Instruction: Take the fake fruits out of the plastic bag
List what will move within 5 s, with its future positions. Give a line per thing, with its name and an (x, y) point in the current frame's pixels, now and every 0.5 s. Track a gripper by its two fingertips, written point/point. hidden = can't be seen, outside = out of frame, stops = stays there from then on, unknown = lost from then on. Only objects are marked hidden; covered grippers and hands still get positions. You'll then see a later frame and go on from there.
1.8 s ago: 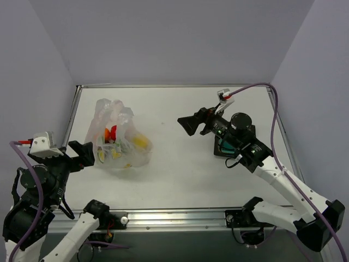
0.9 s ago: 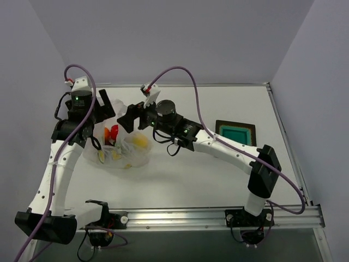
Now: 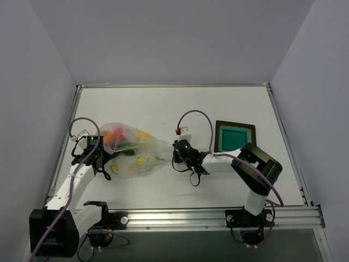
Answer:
translucent plastic bag: (133, 150) (131, 147) (135, 146) (139, 145) (141, 140) (141, 137) (144, 139) (146, 142) (139, 147) (143, 147) (149, 146)
yellow fake pear: (144, 138) (148, 136) (150, 136) hidden hidden hidden (145, 134) (143, 141) (134, 156) (142, 153) (150, 148)
green fake lime: (127, 150) (132, 145) (133, 145) (134, 145) (137, 141) (138, 138) (140, 142) hidden hidden hidden (147, 154)
bright red fake apple: (120, 134) (124, 134) (124, 134) (124, 133) (125, 131) (124, 128) (128, 131) (132, 136) (133, 144) (135, 145) (138, 145)
dark red fake apple: (112, 150) (117, 148) (121, 149) (123, 150) (126, 148) (128, 148) (130, 148) (130, 148) hidden (133, 152) (133, 153)
orange fake persimmon: (109, 138) (111, 138) (112, 138) (111, 137) (112, 135) (113, 134) (118, 133) (124, 137) (123, 144) (125, 142) (126, 143)
left gripper: (111, 156)/(110, 158) (114, 154)/(113, 156) (119, 158)/(118, 160) (121, 160)/(120, 162) (124, 161)/(123, 163) (126, 161)/(125, 163) (128, 160)/(127, 162) (126, 153)/(125, 156) (119, 146)/(120, 148) (117, 144)/(119, 147) (112, 142)/(125, 149)
right gripper: (173, 148)/(173, 152) (164, 135)/(167, 147) (135, 141)/(139, 149) (132, 137)/(147, 135) (136, 123)/(157, 116) (139, 118)/(157, 111) (142, 124)/(149, 132) (140, 137)/(146, 146) (130, 153)/(137, 164) (137, 151)/(144, 163) (146, 147)/(153, 158)

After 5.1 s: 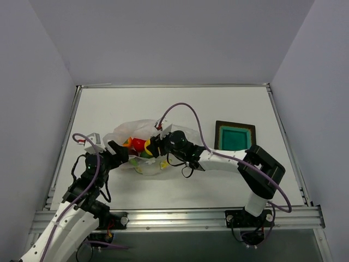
yellow fake pear: (153, 147) (154, 142) (154, 142) (154, 143) (153, 155) (154, 134) (203, 114) hidden (228, 132) stops
left gripper: (111, 142)/(127, 149) (103, 121)/(125, 129) (150, 109)/(140, 112) (145, 122)/(143, 123) (141, 116)/(140, 118) (137, 110)/(136, 114) (127, 112)/(134, 121) (119, 125)/(133, 137) (130, 127)/(141, 142) (132, 125)/(126, 132) (128, 145)/(125, 151)
right gripper: (148, 146)/(155, 157) (149, 141)/(158, 152) (149, 141)/(159, 151) (149, 142)/(159, 152) (149, 154)/(158, 164) (149, 135)/(159, 148) (198, 112)/(201, 126) (228, 113)/(223, 128) (228, 115)/(220, 131) (224, 104)/(211, 120) (183, 126)/(178, 141)

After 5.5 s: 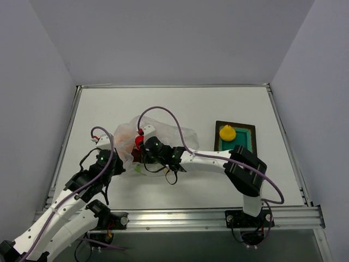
translucent plastic bag: (154, 146) (155, 146) (155, 146) (155, 146) (155, 146) (155, 146) (155, 146) (155, 146) (154, 147) (150, 150) (147, 148)
green fake lime: (151, 157) (150, 158) (150, 159) (166, 149) (205, 122) (244, 120) (249, 129) stops
orange fake persimmon: (124, 140) (124, 139) (124, 139) (125, 141) (127, 143) (128, 144) (128, 144) (128, 144) (128, 144) (129, 145) (128, 147)
left gripper: (123, 166)/(123, 169) (125, 168)/(125, 171) (125, 169)/(126, 172) (125, 167)/(125, 170) (124, 161)/(124, 165) (124, 158)/(124, 162) (124, 158)/(124, 161) (124, 157)/(124, 160) (120, 163)/(121, 167) (117, 169)/(118, 173) (117, 169)/(119, 173)
right gripper: (141, 150)/(145, 163) (140, 145)/(161, 140) (140, 146)/(164, 136) (158, 141)/(175, 136) (199, 117)/(203, 125) (247, 110)/(237, 123) (258, 114)/(243, 126) (256, 111)/(239, 125) (191, 121)/(193, 135) (147, 139)/(154, 154) (132, 141)/(149, 137)

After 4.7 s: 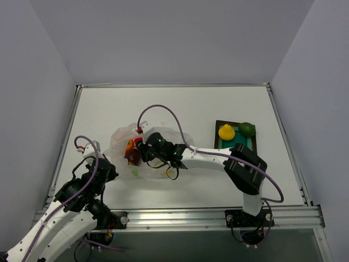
translucent plastic bag: (148, 151) (146, 146) (148, 145) (150, 145) (152, 145) (153, 146) (153, 147) (151, 148) (149, 150) (146, 152) (144, 152)
bright red fake apple: (141, 144) (141, 145) (144, 141) (147, 137) (163, 135) (241, 140) (244, 144) stops
left gripper: (116, 170)/(117, 174) (118, 169)/(120, 172) (119, 165)/(120, 168) (119, 161)/(121, 164) (119, 157)/(121, 160) (119, 154)/(120, 157) (118, 156)/(119, 159) (117, 161)/(117, 164) (114, 167)/(115, 171) (113, 171)/(114, 175) (113, 171)/(115, 175)
right gripper: (139, 145)/(145, 161) (129, 139)/(151, 125) (133, 139)/(154, 133) (139, 140)/(156, 144) (159, 138)/(168, 151) (244, 128)/(231, 139) (251, 130)/(237, 141) (214, 136)/(206, 149) (169, 143)/(168, 159) (135, 147)/(144, 159) (122, 147)/(146, 139)

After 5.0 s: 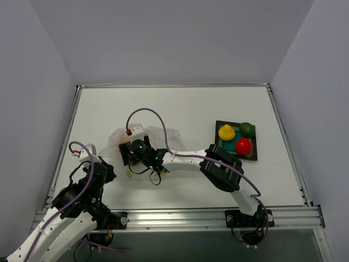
translucent plastic bag: (144, 152) (148, 152) (152, 151) (152, 151) (153, 149) (155, 148) (157, 148) (158, 148) (155, 149) stops
dark red fake apple: (133, 158) (135, 158) (139, 157) (138, 155) (148, 144) (208, 123) (223, 143) (224, 145) (227, 144) stops
orange fake persimmon: (127, 145) (126, 142) (124, 141) (123, 142) (123, 143) (130, 147) (132, 147) (132, 146) (132, 147) (134, 147) (140, 146)
left gripper: (113, 171)/(115, 175) (119, 154)/(127, 166) (127, 161)/(127, 164) (124, 167)/(125, 170) (123, 164)/(124, 167) (122, 164)/(124, 167) (124, 163)/(125, 166) (125, 163)/(126, 166) (124, 165)/(125, 168) (126, 160)/(126, 163) (128, 150)/(129, 153)
right gripper: (121, 147)/(146, 138) (126, 147)/(142, 148) (135, 147)/(137, 164) (135, 150)/(141, 165) (145, 146)/(156, 158) (204, 120)/(203, 135) (219, 133)/(216, 151) (220, 130)/(216, 152) (201, 131)/(202, 150) (171, 137)/(176, 154) (143, 142)/(152, 159)

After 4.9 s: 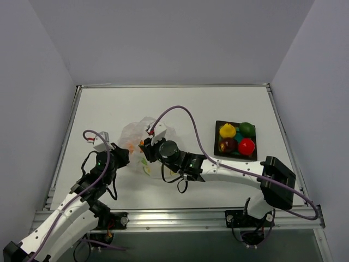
translucent plastic bag: (152, 148) (158, 149) (161, 150) (157, 152) (149, 149) (141, 144) (146, 148) (151, 144) (155, 141) stops
orange fake persimmon: (139, 146) (144, 144) (143, 148) (140, 152) (135, 151) (131, 147) (136, 149) (154, 134) (182, 123) (236, 126) (239, 131)
left gripper: (128, 151)/(129, 154) (129, 147)/(129, 150) (127, 152)/(127, 155) (126, 159)/(126, 163) (124, 163)/(124, 166) (124, 165)/(124, 168) (123, 165)/(124, 168) (126, 160)/(127, 164) (128, 156)/(129, 160) stops
right gripper: (140, 145)/(149, 161) (152, 135)/(161, 154) (140, 152)/(148, 168) (138, 141)/(148, 152) (127, 142)/(146, 138) (125, 138)/(129, 152) (136, 145)/(143, 155) (156, 130)/(164, 144) (186, 119)/(192, 135) (242, 122)/(234, 132) (245, 125)/(236, 135)

